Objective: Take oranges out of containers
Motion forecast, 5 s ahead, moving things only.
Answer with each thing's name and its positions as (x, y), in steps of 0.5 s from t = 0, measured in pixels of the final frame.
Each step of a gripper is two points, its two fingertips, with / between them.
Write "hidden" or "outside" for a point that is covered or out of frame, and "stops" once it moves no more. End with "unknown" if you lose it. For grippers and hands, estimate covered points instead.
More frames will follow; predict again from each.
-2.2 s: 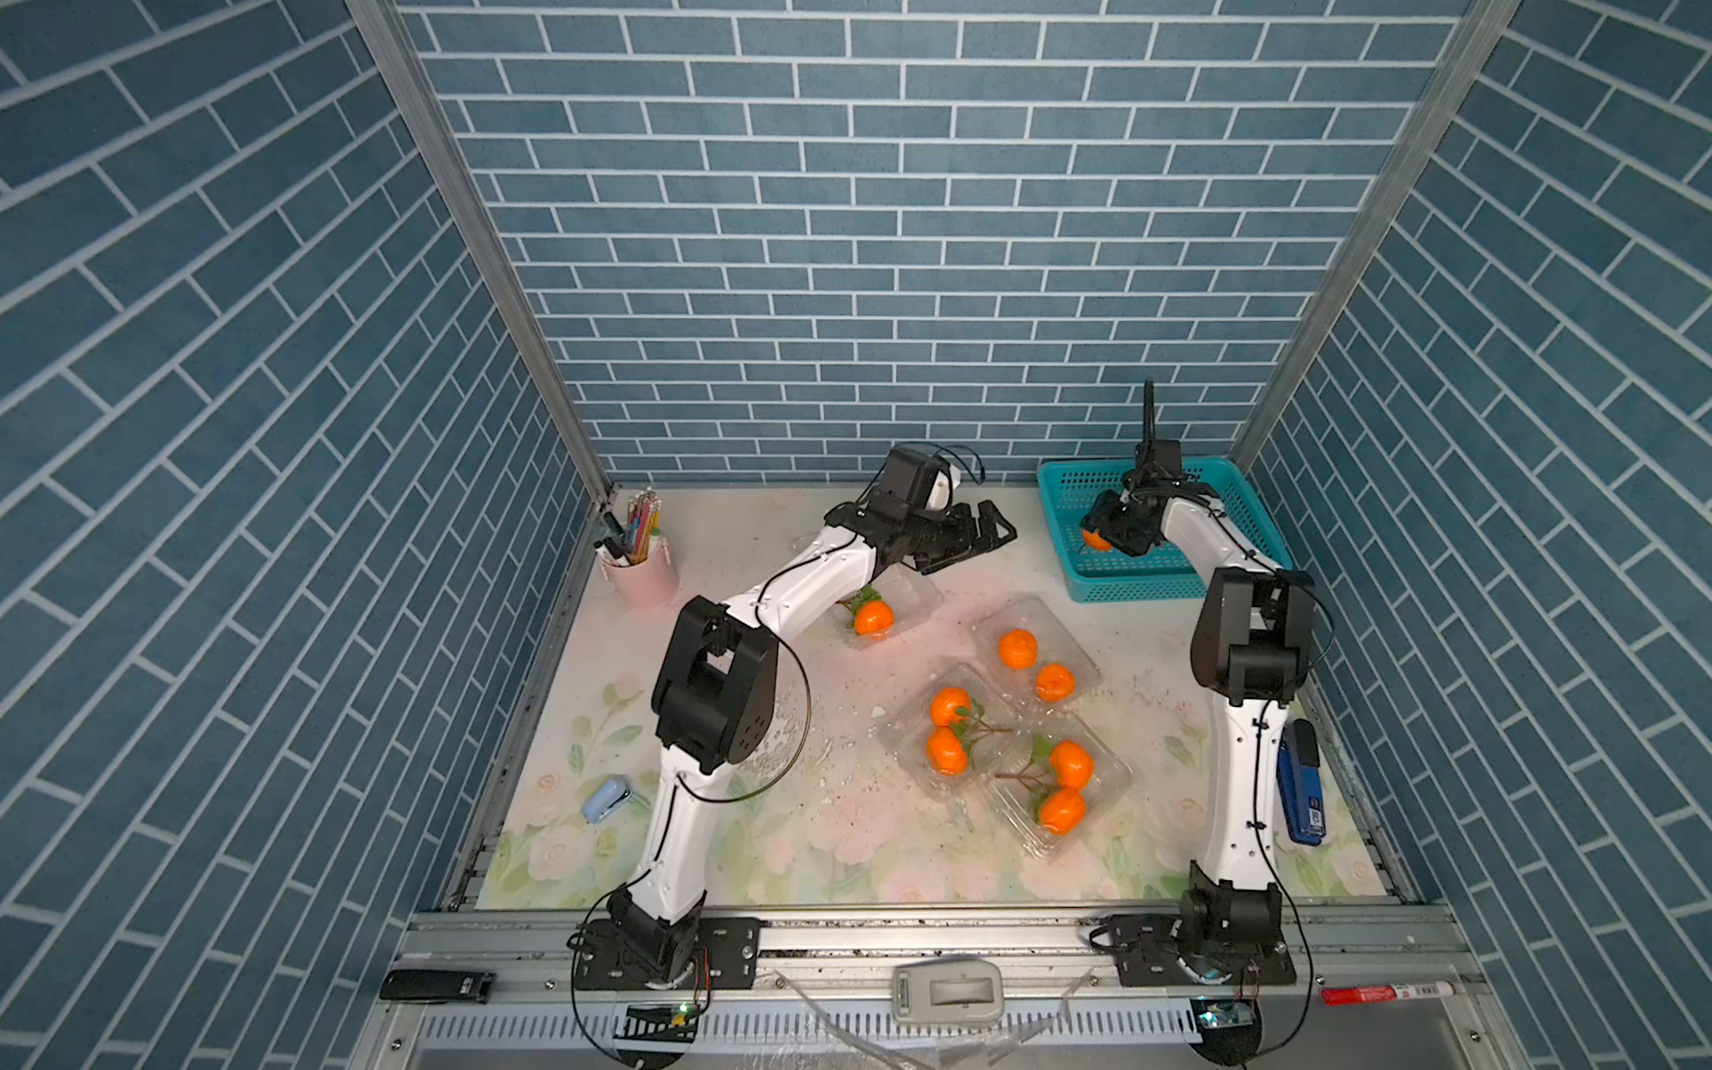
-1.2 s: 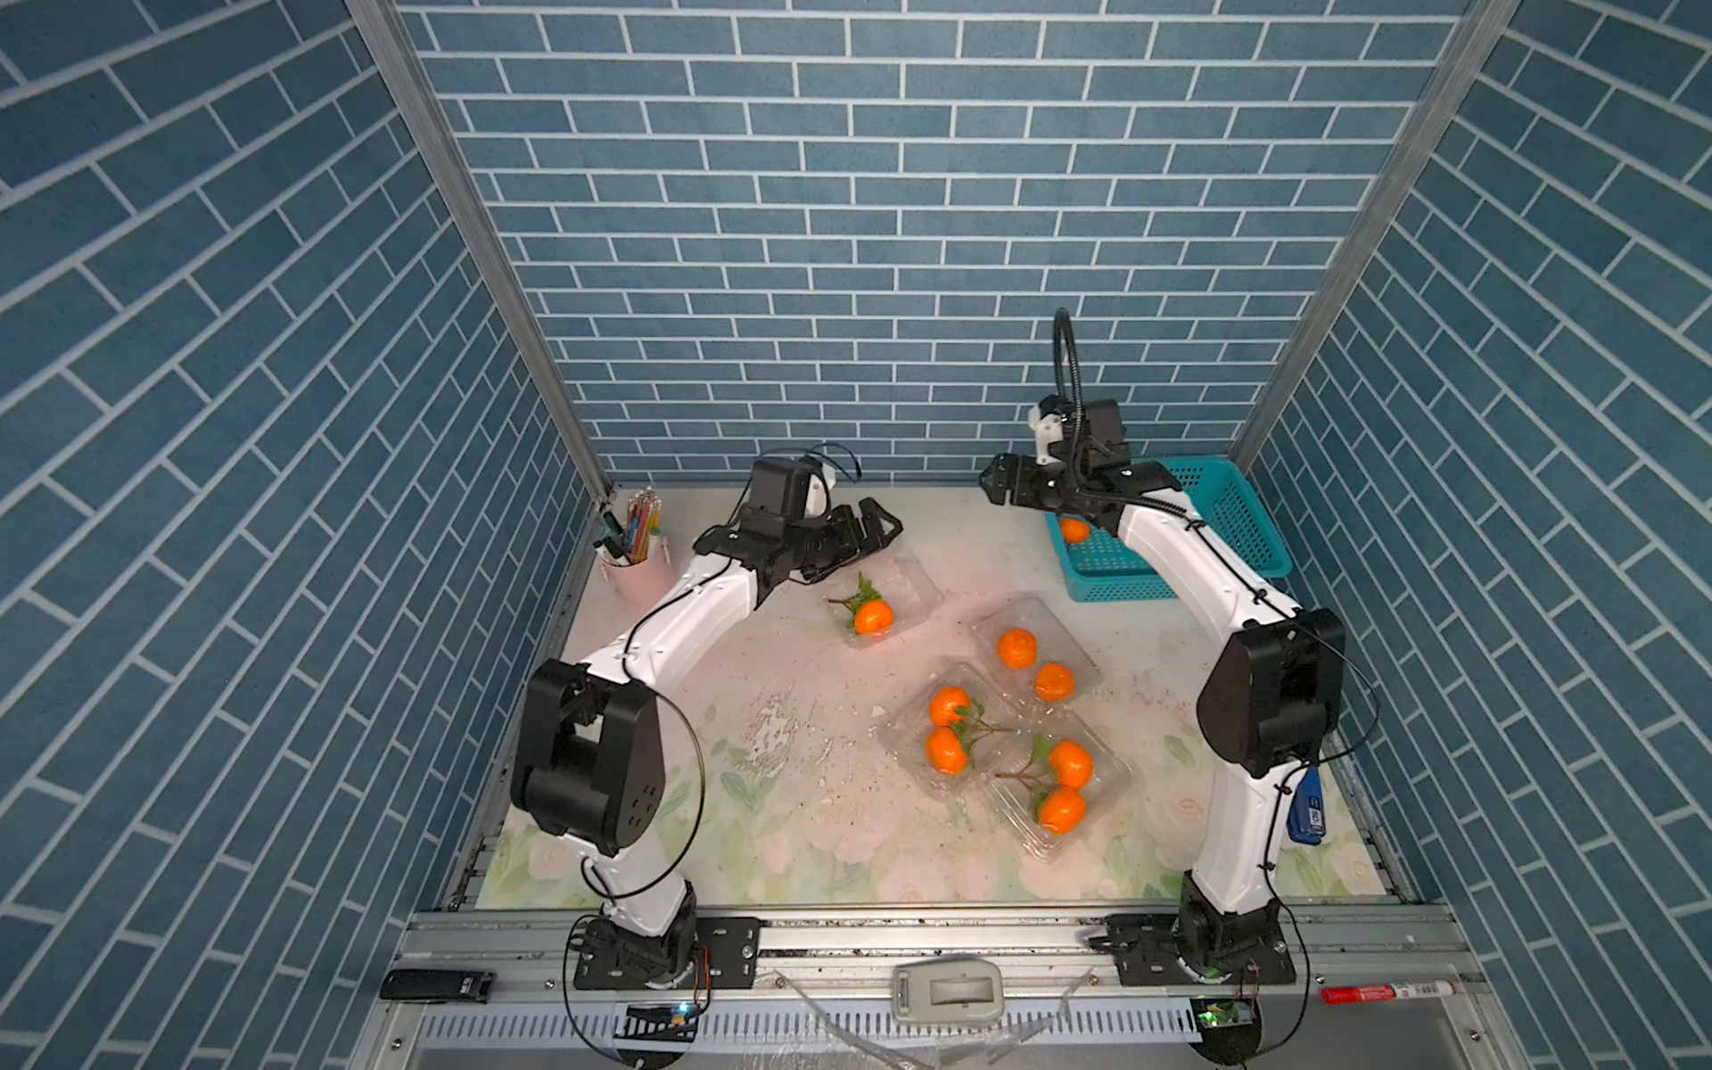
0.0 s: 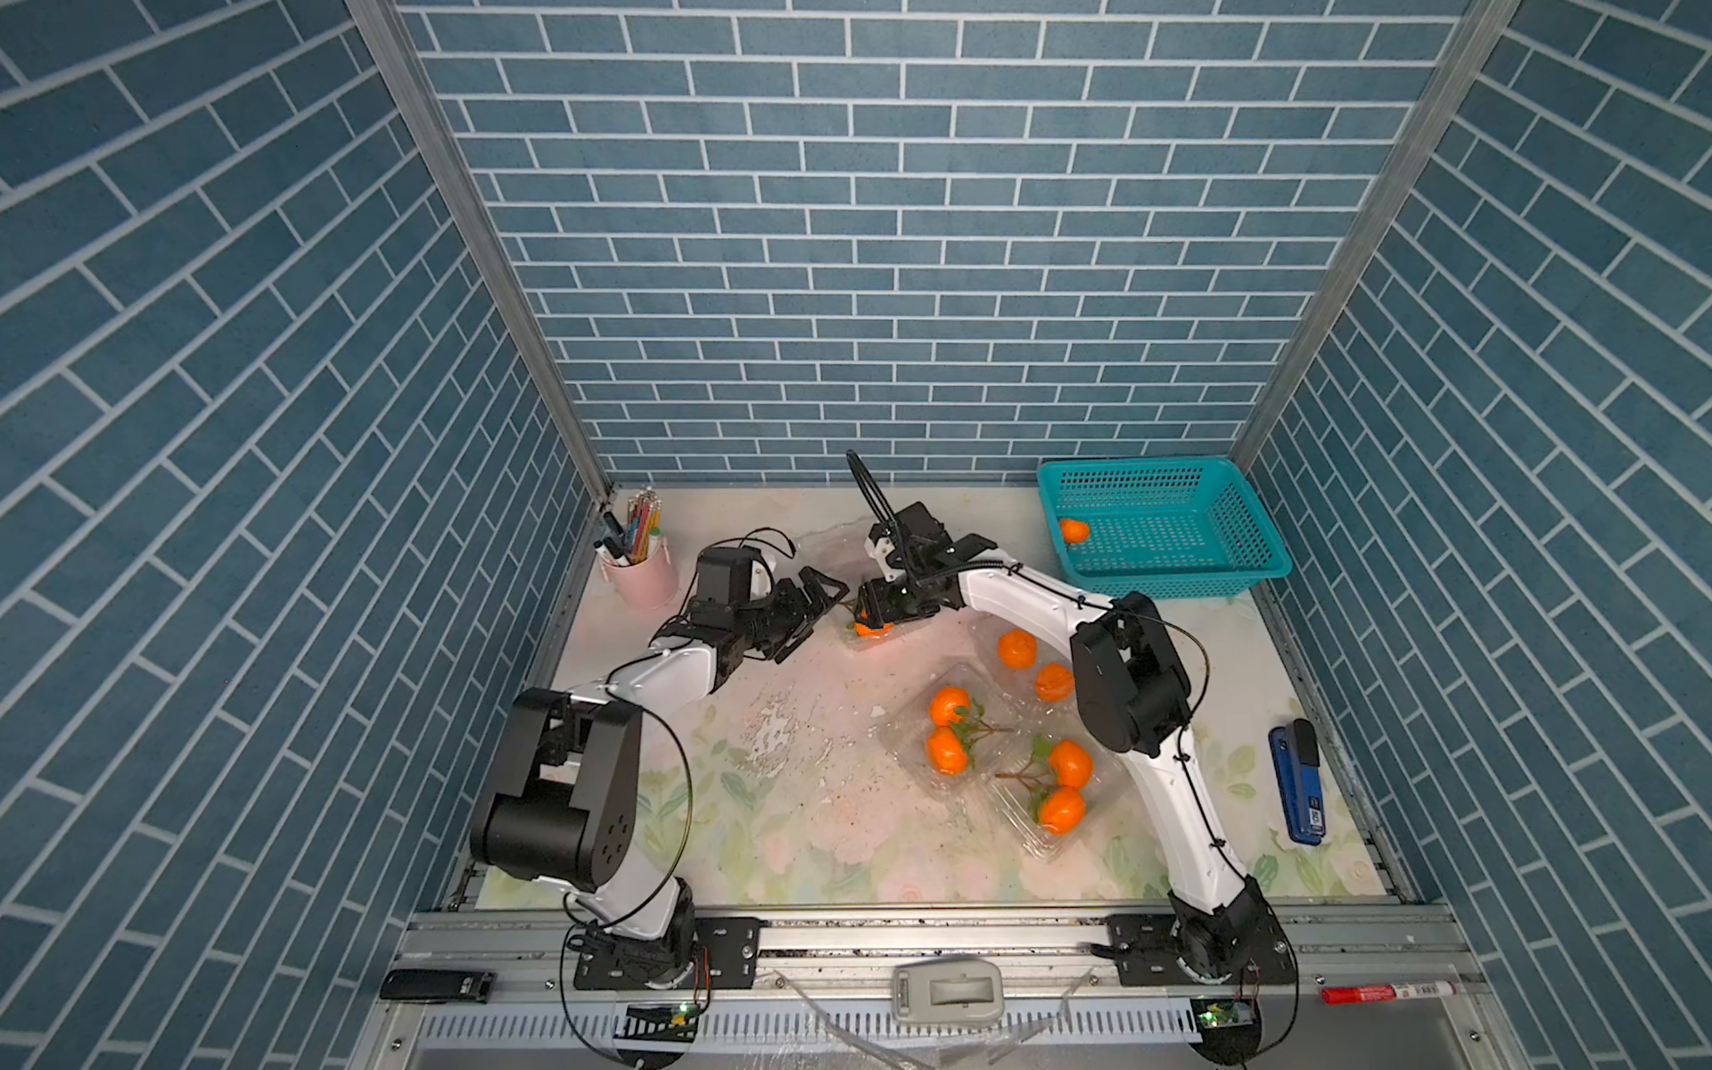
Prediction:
orange with leaves: (872, 621) (919, 574) (966, 528) (1040, 498) (1118, 538) (1110, 538) (1099, 554) stops
clear plastic clamshell container: (867, 594) (873, 579) (879, 564) (880, 551) (880, 551) (880, 551) (880, 551) (862, 540) (836, 524) (828, 524) (817, 530)
robot's left gripper: (813, 626)/(846, 588) (812, 618)/(847, 580) (841, 549)/(885, 521) (944, 521)/(992, 501) (959, 551)/(1005, 529) (943, 555)/(990, 532) (880, 534)/(926, 507) (815, 600)/(854, 564) (780, 606)/(814, 565) stops
robot's right gripper: (856, 618)/(887, 611) (861, 613)/(891, 607) (923, 532)/(953, 534) (1055, 470)/(1083, 482) (1108, 522)/(1134, 539) (1106, 520)/(1142, 543) (1043, 468)/(1091, 489) (909, 532)/(953, 546) (825, 525)/(865, 540) (848, 530)/(892, 543) (850, 482)/(889, 494)

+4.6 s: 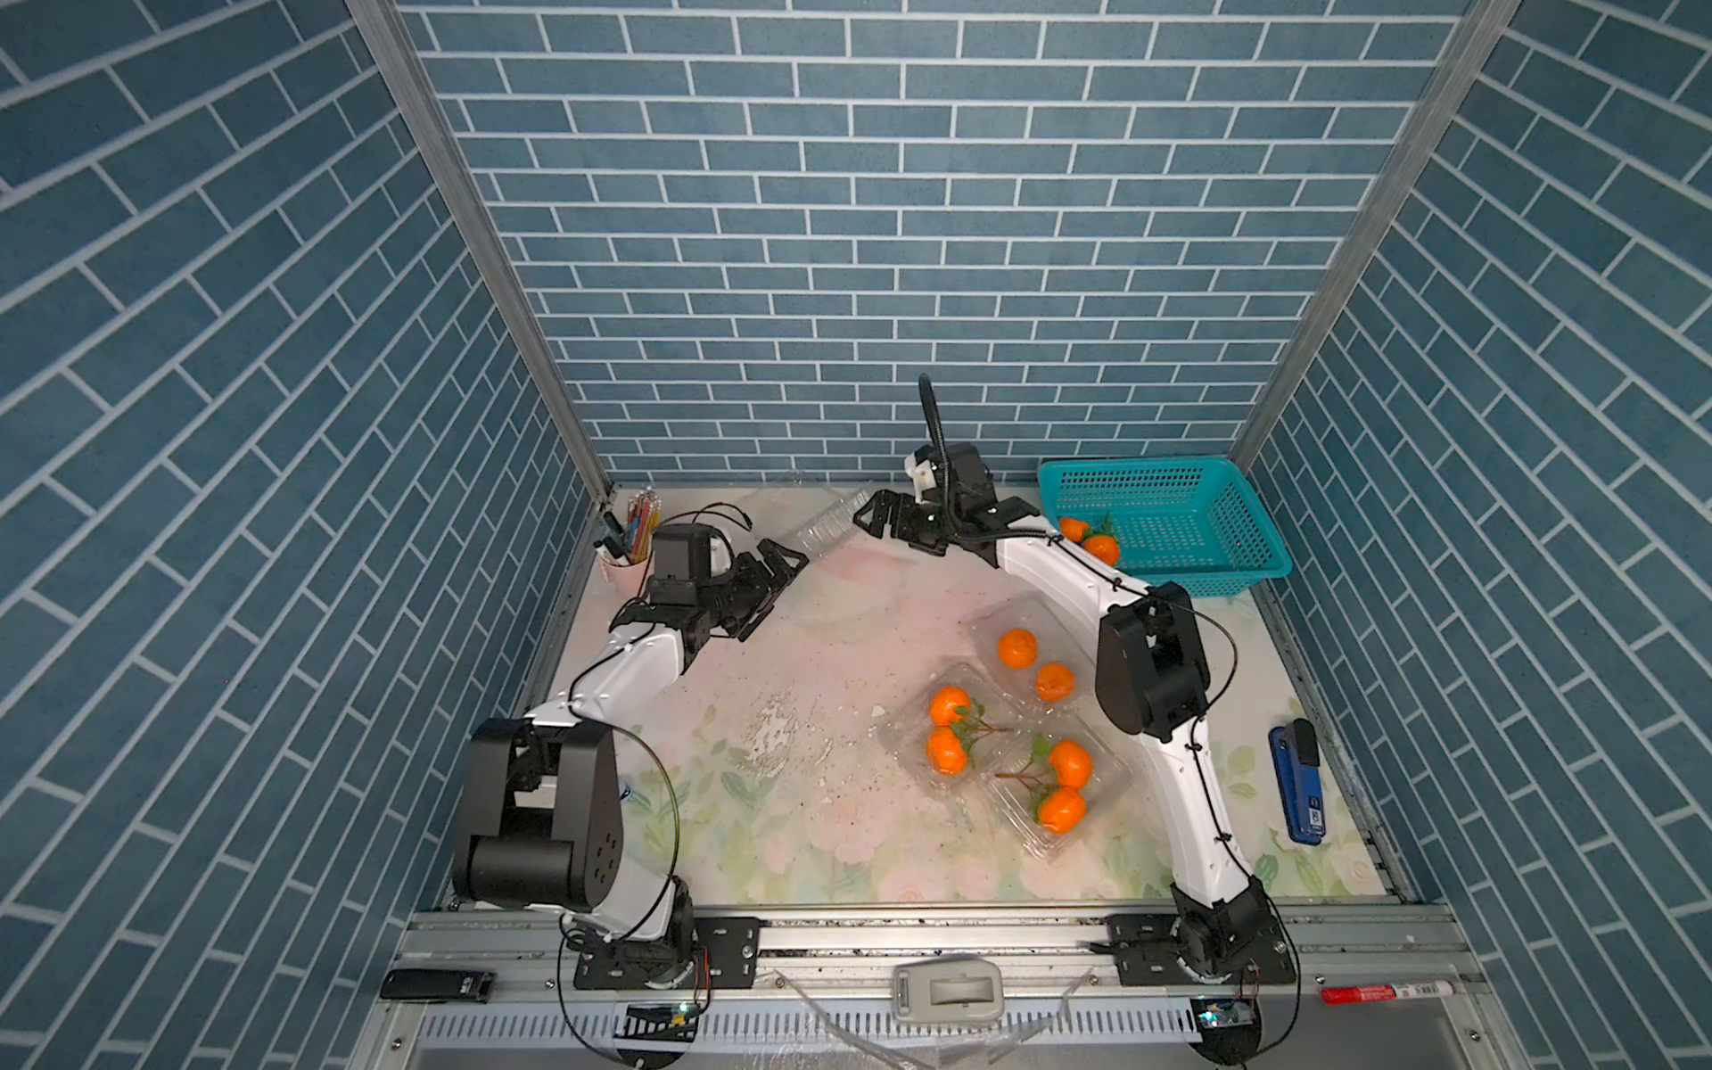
clear plastic clamshell container: (827, 524) (816, 531) (788, 534) (771, 525) stops
clear plastic clamshell container: (1035, 655) (1035, 655) (1035, 655) (1035, 655) (1035, 655) (1033, 655) (999, 635) (958, 607) (955, 607) (944, 604) (928, 597)
plain orange: (1017, 647) (1017, 647) (1017, 647) (1017, 647) (1017, 647) (1017, 647) (977, 630) (931, 615) (928, 615) (918, 611) (902, 602)
plain orange: (1054, 682) hidden hidden (1054, 682) (1054, 682) (1052, 682) (1020, 650) (987, 613) (985, 613) (972, 608) (953, 600)
robot's left gripper: (773, 602)/(806, 559) (782, 598)/(815, 556) (778, 603)/(812, 561) (829, 589)/(871, 556) (939, 583)/(990, 568) (965, 598)/(1017, 593) (942, 609)/(987, 591) (865, 584)/(909, 555) (845, 595)/(894, 568) (880, 591)/(928, 566) (870, 582)/(918, 558)
robot's right gripper: (856, 517)/(900, 531) (843, 486)/(881, 497) (786, 518)/(823, 522) (926, 481)/(977, 495) (1053, 633)/(1117, 652) (1047, 677)/(1107, 700) (1002, 620)/(1054, 641) (958, 544)/(1002, 563) (972, 575)/(1019, 592) (943, 572)/(987, 590) (964, 566)/(1005, 591)

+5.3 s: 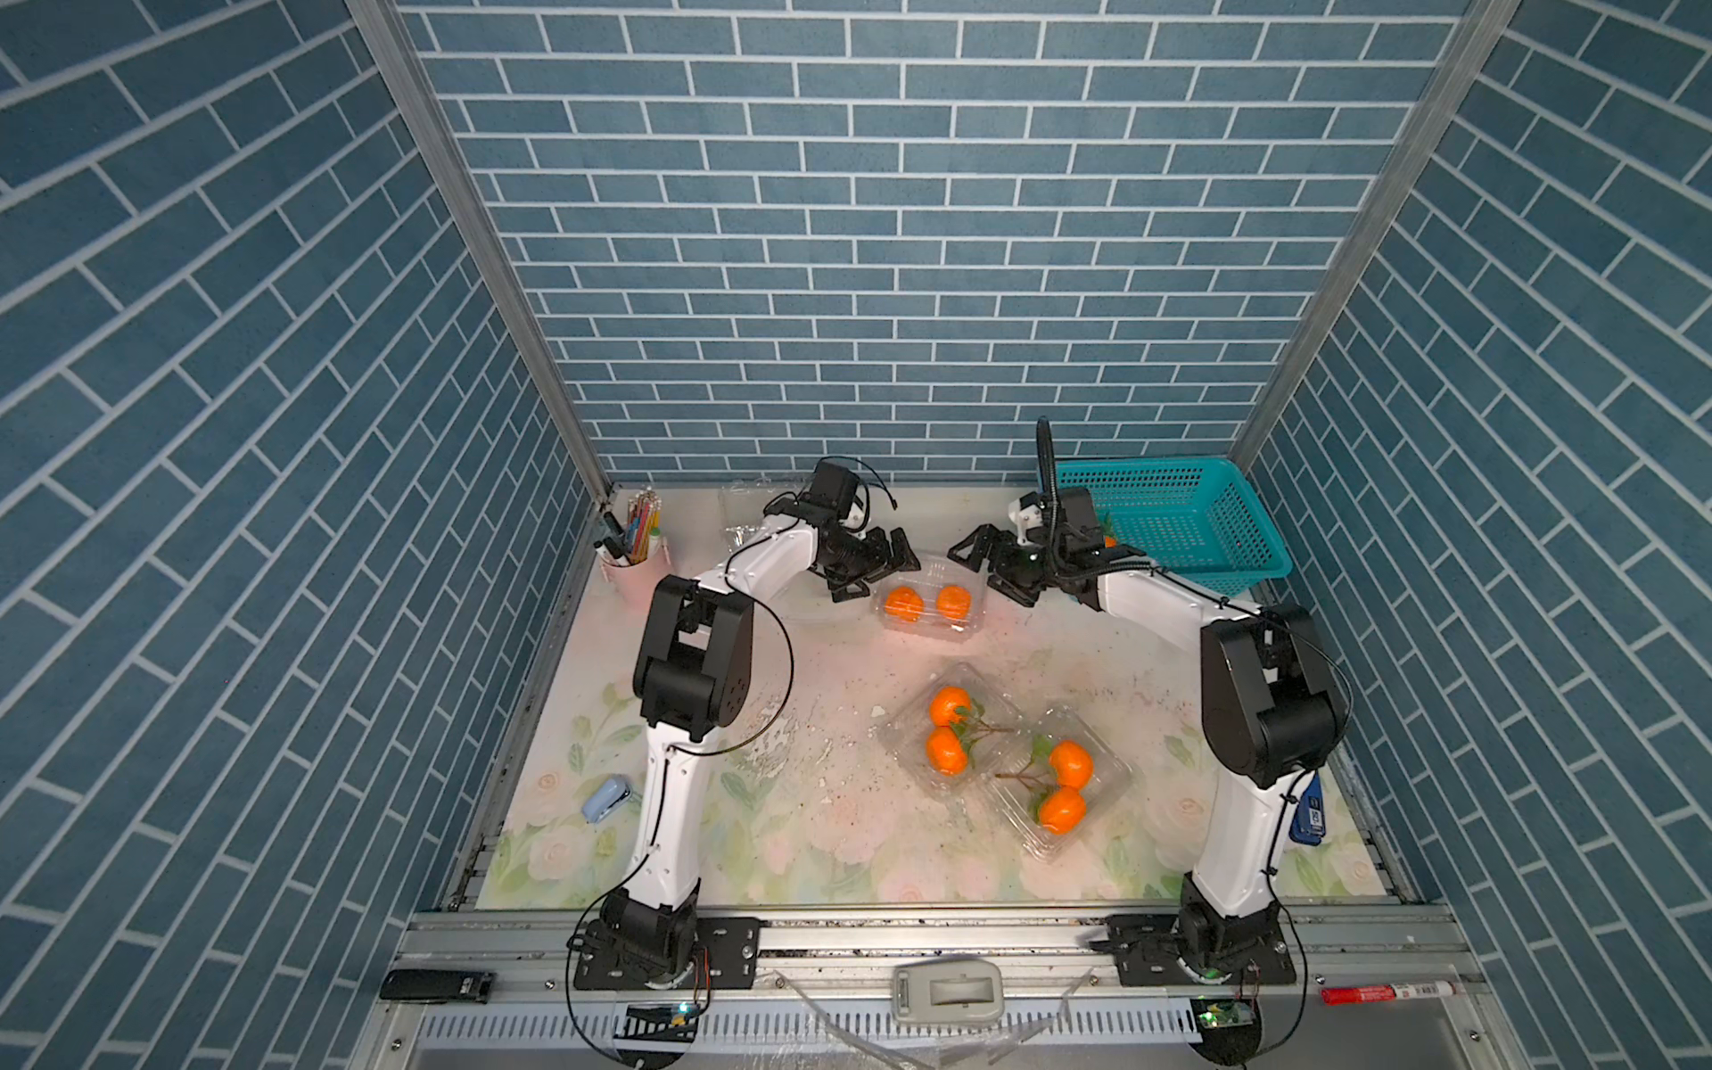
robot's left gripper: (872, 590)/(919, 566) (877, 587)/(924, 564) (883, 589)/(930, 566) (883, 593)/(929, 568) (886, 597)/(930, 569) (891, 579)/(930, 550) (889, 575)/(926, 544) (884, 574)/(919, 540) (869, 562)/(906, 526) (861, 619)/(899, 583) (877, 623)/(908, 588)
robot's right gripper: (949, 554)/(985, 580) (962, 587)/(999, 615) (955, 568)/(990, 596) (950, 549)/(979, 578) (953, 534)/(970, 567) (955, 554)/(968, 586) (944, 554)/(954, 585) (948, 554)/(953, 582) (966, 545)/(967, 565) (968, 541)/(968, 558) (950, 551)/(950, 567)

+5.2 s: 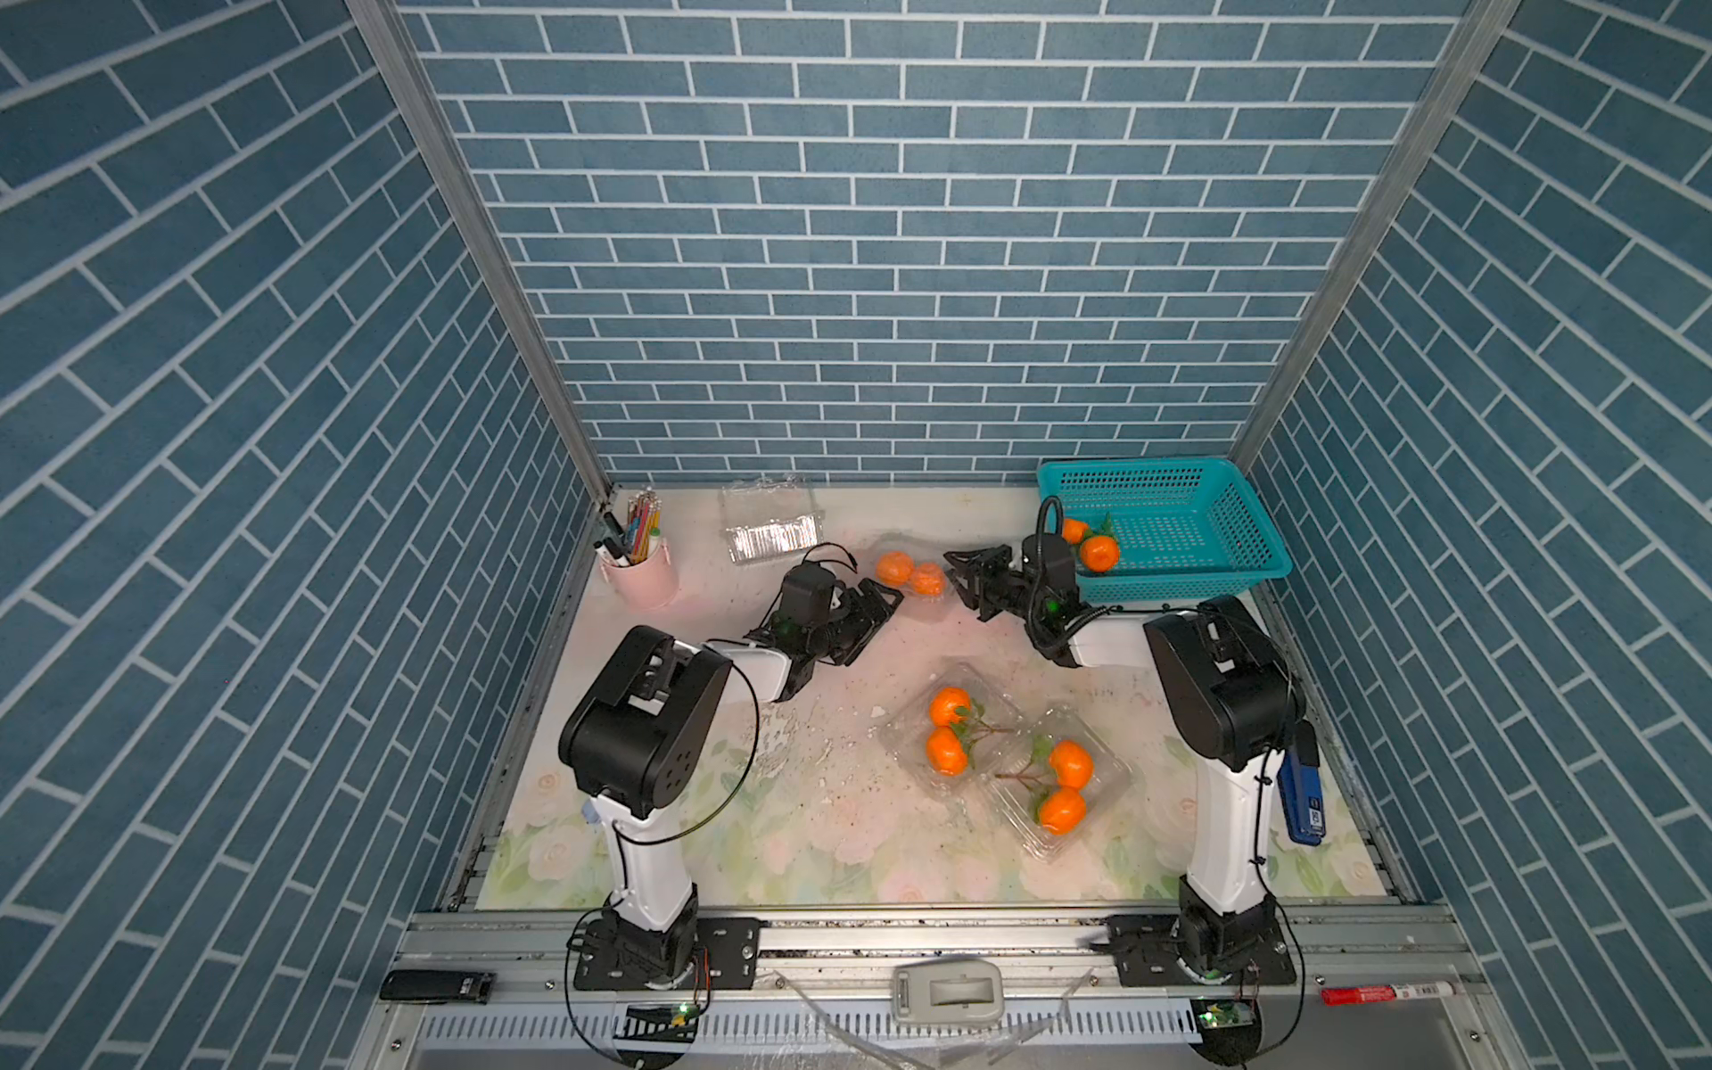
robot's right gripper: (947, 553)/(948, 569) (943, 557)/(943, 572) (937, 561)/(938, 575) (925, 567)/(925, 581) (928, 575)/(929, 590) (928, 582)/(929, 596) (929, 582)/(929, 596) (927, 581)/(927, 595) (925, 574)/(925, 587) (918, 565)/(916, 580) (912, 559)/(909, 574)

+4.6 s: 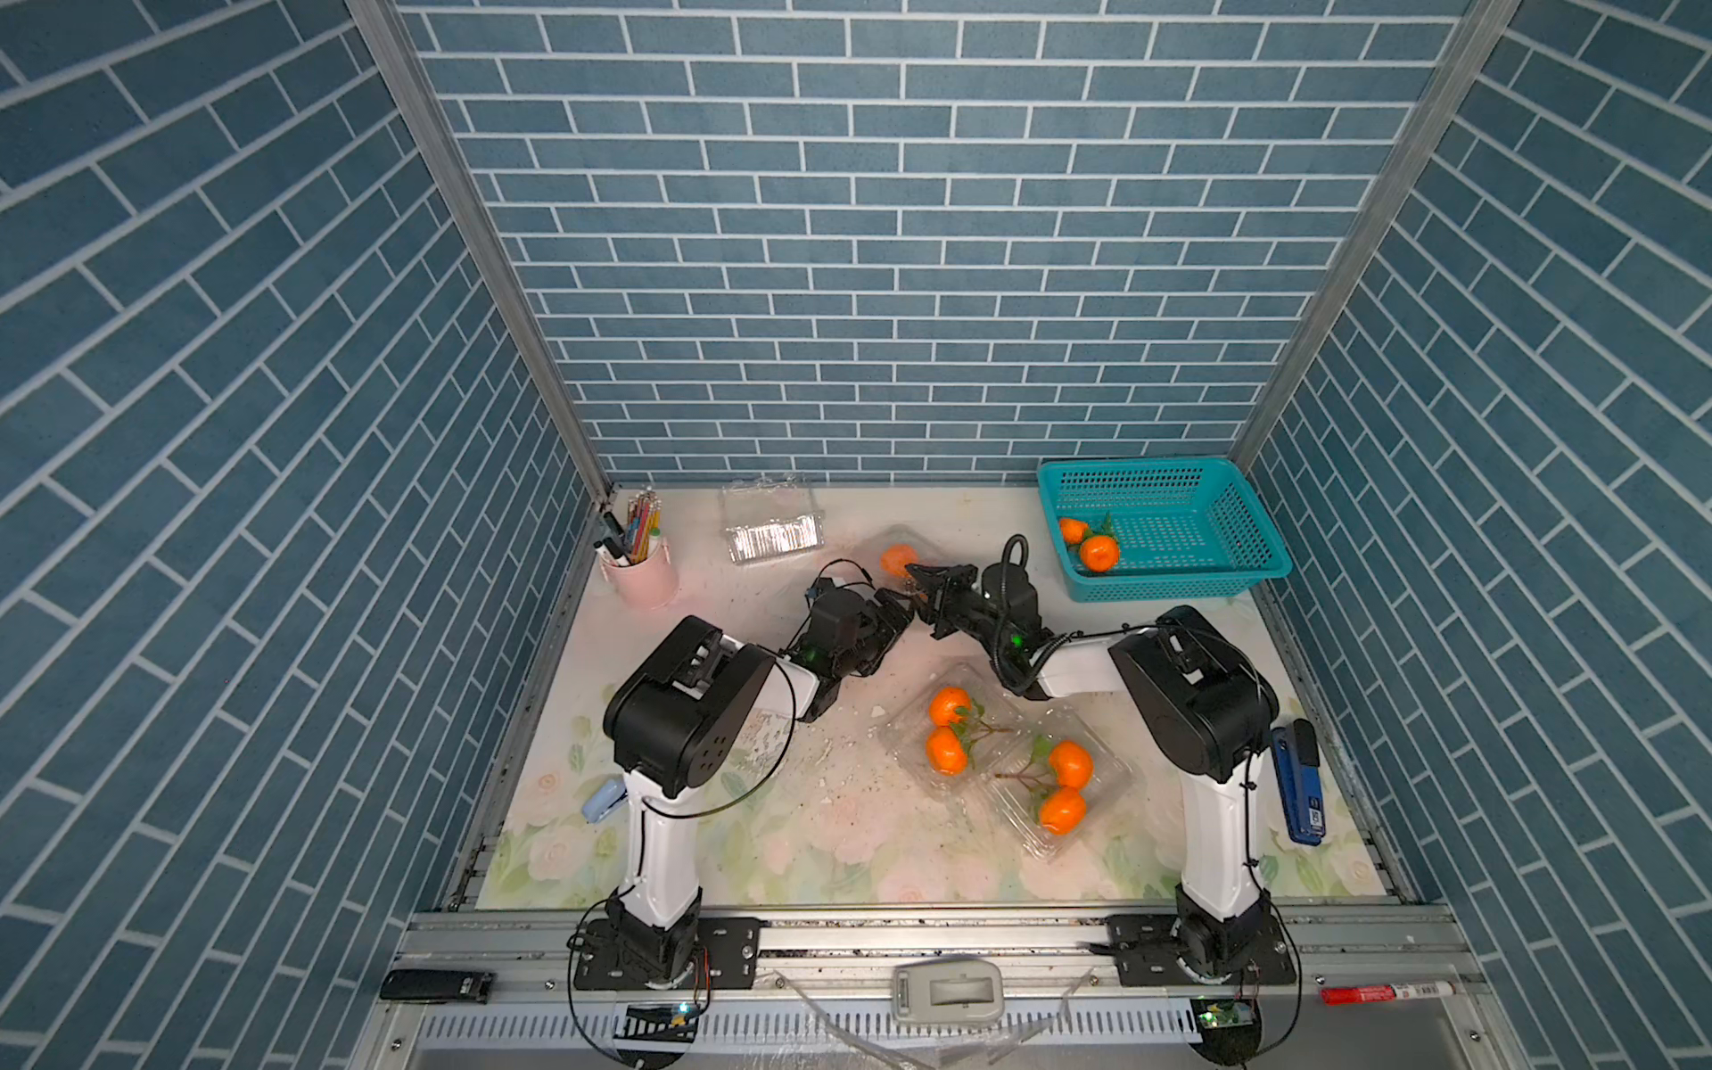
clear plastic clamshell container: (907, 572) (907, 570) (887, 563) (887, 568) (896, 572) (898, 574) (904, 578) (912, 584) (916, 593) stops
plain orange: (899, 562) (899, 562) (873, 567) (868, 576) (869, 578) (871, 581) (880, 591) (885, 601) (888, 614) (893, 624) (900, 624)
plain orange: (917, 586) (917, 586) (904, 585) (898, 592) (902, 594) (905, 597) (915, 605) (925, 610) (931, 621) (935, 629) (942, 631)
robot's left gripper: (890, 636)/(915, 600) (890, 637)/(916, 605) (889, 639)/(916, 608) (857, 646)/(888, 608) (819, 566)/(862, 529) (834, 578)/(879, 547) (851, 608)/(887, 570) (853, 605)/(885, 563) (853, 608)/(885, 568) (871, 613)/(901, 571) (873, 612)/(902, 570)
robot's right gripper: (909, 564)/(907, 579) (912, 558)/(909, 572) (915, 530)/(910, 544) (949, 510)/(944, 536) (941, 497)/(955, 532) (911, 572)/(940, 582) (904, 590)/(935, 593) (905, 602)/(937, 603) (910, 609)/(945, 609) (913, 621)/(951, 618) (919, 627)/(958, 622)

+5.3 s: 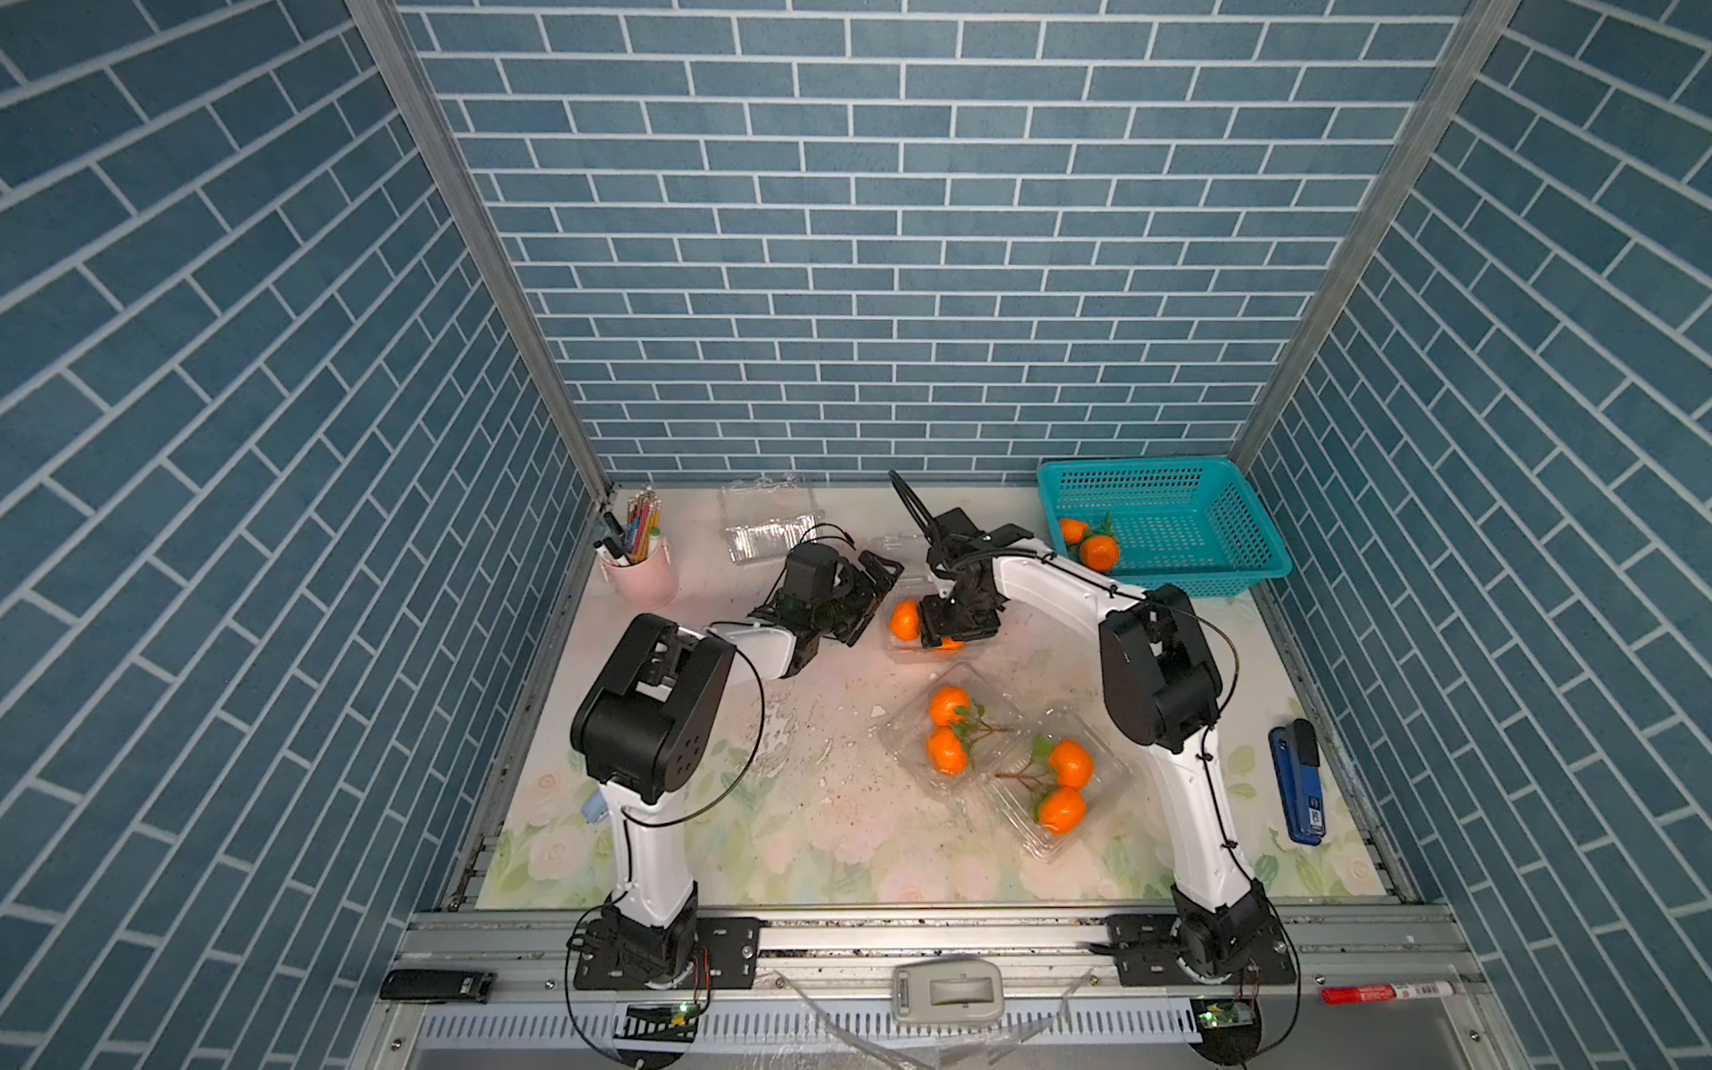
clear plastic clamshell container: (928, 607) (929, 603) (934, 585) (934, 580) (934, 580) (934, 580) (934, 580) (931, 593) (927, 603) (926, 598) (931, 572)
plain orange: (907, 621) (904, 613) (904, 602) (904, 602) (904, 602) (904, 602) (904, 602) (904, 608) (902, 612) (906, 595) (950, 524)
plain orange: (950, 634) (953, 623) (1007, 560) (1148, 511) (1137, 564) (1137, 564) (1137, 564) (1137, 564) (1137, 564) (1137, 564) hidden
robot's left gripper: (874, 610)/(901, 568) (872, 610)/(901, 568) (872, 545)/(915, 511) (985, 520)/(1038, 502) (1008, 549)/(1061, 534) (971, 530)/(1025, 516) (871, 591)/(913, 560) (859, 612)/(888, 573) (861, 611)/(888, 571) (860, 614)/(892, 575) (879, 546)/(927, 521)
robot's right gripper: (924, 645)/(958, 638) (928, 632)/(957, 627) (992, 538)/(1022, 540) (1130, 500)/(1158, 516) (1123, 552)/(1157, 571) (1102, 492)/(1146, 512) (947, 527)/(990, 533) (895, 601)/(930, 603) (886, 615)/(916, 617) (890, 605)/(918, 607) (941, 533)/(968, 539)

